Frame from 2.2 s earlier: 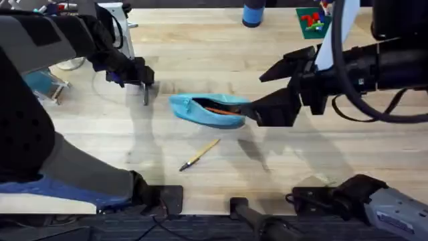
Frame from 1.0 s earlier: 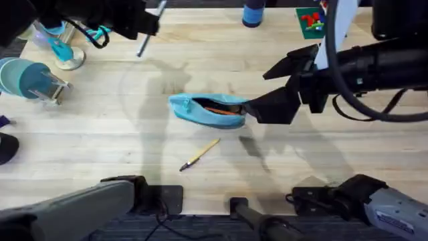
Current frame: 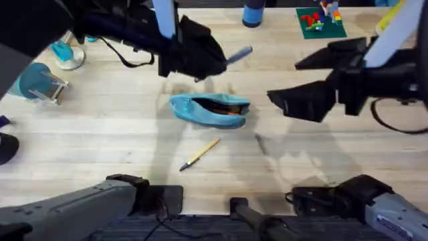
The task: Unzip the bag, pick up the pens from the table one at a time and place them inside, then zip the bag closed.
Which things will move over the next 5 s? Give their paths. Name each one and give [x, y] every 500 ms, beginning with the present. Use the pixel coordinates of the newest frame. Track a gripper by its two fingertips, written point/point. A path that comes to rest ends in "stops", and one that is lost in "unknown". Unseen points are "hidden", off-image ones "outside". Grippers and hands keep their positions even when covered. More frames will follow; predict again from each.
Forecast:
gray pen: [223, 64] [231, 84] [232, 97] [222, 100] [213, 103] [206, 102] [205, 101] hidden hidden hidden hidden
robot's left gripper: [225, 63]/[225, 63] [230, 81]/[230, 81] [236, 98]/[236, 98] [226, 102]/[226, 102] [215, 102]/[215, 102] [211, 93]/[213, 117] [212, 91]/[215, 116] [214, 61]/[218, 92] [185, 32]/[197, 69] [174, 28]/[189, 65] [148, 16]/[169, 51]
robot's right gripper: [270, 89]/[296, 65] [281, 102]/[308, 79] [282, 102]/[309, 79] [282, 102]/[309, 79] [284, 100]/[312, 77] [285, 99]/[313, 77] [285, 99]/[313, 77] [284, 99]/[313, 77] [277, 99]/[305, 80] [274, 96]/[301, 81] [259, 97]/[284, 103]

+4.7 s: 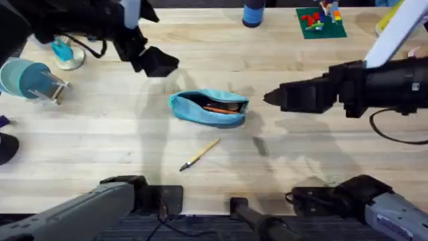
yellow pen with black tip: [200, 155] [200, 155] [200, 155] [200, 155] [200, 155] [200, 155] [200, 155] [201, 158] [212, 166] [223, 142] [226, 121]
robot's left gripper: [160, 22]/[178, 57] [148, 16]/[169, 51] stops
robot's right gripper: [268, 95]/[293, 88] [258, 91]/[282, 105] [229, 112]/[262, 126] [208, 127]/[243, 141] [197, 138]/[232, 147] [199, 141]/[229, 149] [205, 143]/[222, 148] [211, 144]/[211, 145] [222, 149]/[222, 149] [235, 124]/[235, 124] [226, 98]/[226, 98]

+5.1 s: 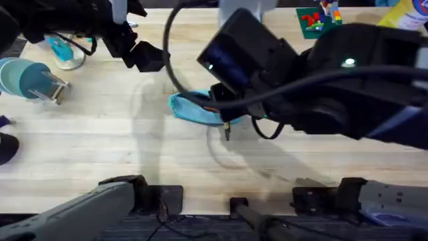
yellow pen with black tip: [227, 117] hidden hidden hidden hidden hidden hidden hidden hidden [209, 108] [209, 108]
robot's right gripper: [224, 94]/[224, 94] [227, 84]/[227, 84] [222, 83]/[222, 83] [210, 95]/[210, 94] [203, 100]/[203, 100] [203, 102]/[203, 102] [204, 103]/[204, 102] [206, 105]/[206, 105] [204, 118]/[207, 86] [201, 105]/[206, 67] [202, 97]/[211, 53]

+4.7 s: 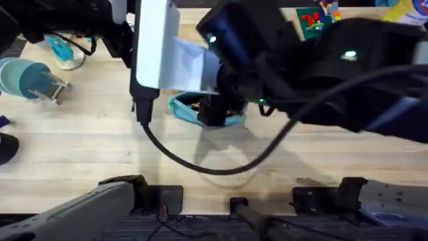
robot's left gripper: [147, 16]/[168, 51] [148, 17]/[169, 52] [142, 14]/[166, 53] [132, 29]/[159, 79] [122, 58]/[156, 109] [109, 57]/[146, 94] [110, 65]/[144, 92] [134, 68]/[155, 94] [147, 84]/[163, 107] [141, 89]/[158, 112] [130, 90]/[149, 111]
robot's right gripper: [200, 99]/[208, 56] [205, 98]/[214, 54] [212, 94]/[224, 44] [218, 97]/[232, 50] [222, 86]/[239, 40] [225, 82]/[244, 36] [225, 82]/[244, 36] [226, 81]/[244, 36] [232, 75]/[253, 30] [232, 75]/[253, 30] [209, 72]/[244, 42]

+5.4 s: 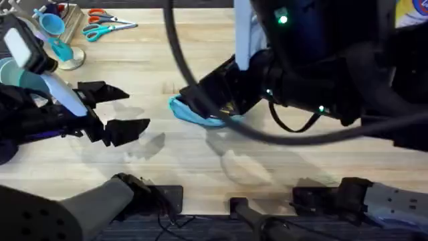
robot's left gripper: [129, 96]/[148, 117] [124, 100]/[143, 120] [120, 100]/[140, 120] stops
robot's right gripper: [194, 83]/[232, 57] [180, 63]/[225, 61] [148, 87]/[194, 92] [124, 88]/[175, 98] [137, 93]/[179, 110] [142, 97]/[177, 116] [143, 92]/[175, 112] [156, 88]/[181, 108] [168, 96]/[173, 100] [169, 99]/[169, 99] [163, 95]/[163, 95]

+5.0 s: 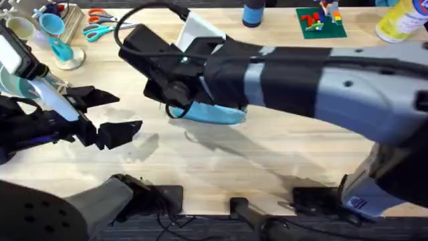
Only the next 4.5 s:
robot's left gripper: [120, 99]/[140, 119] [120, 99]/[140, 119] [117, 91]/[139, 110] [130, 85]/[146, 107] [152, 79]/[164, 107] [166, 75]/[175, 102] [179, 81]/[185, 106] [181, 87]/[184, 98] [182, 92]/[183, 93] [183, 92]/[183, 92]
robot's right gripper: [163, 95]/[163, 95] [164, 90]/[164, 90] [165, 89]/[165, 89] [165, 89]/[165, 89] [165, 89]/[165, 89] [165, 89]/[165, 89] [165, 89]/[165, 89] [166, 88]/[166, 88] [167, 88]/[167, 88] [174, 87]/[175, 87]

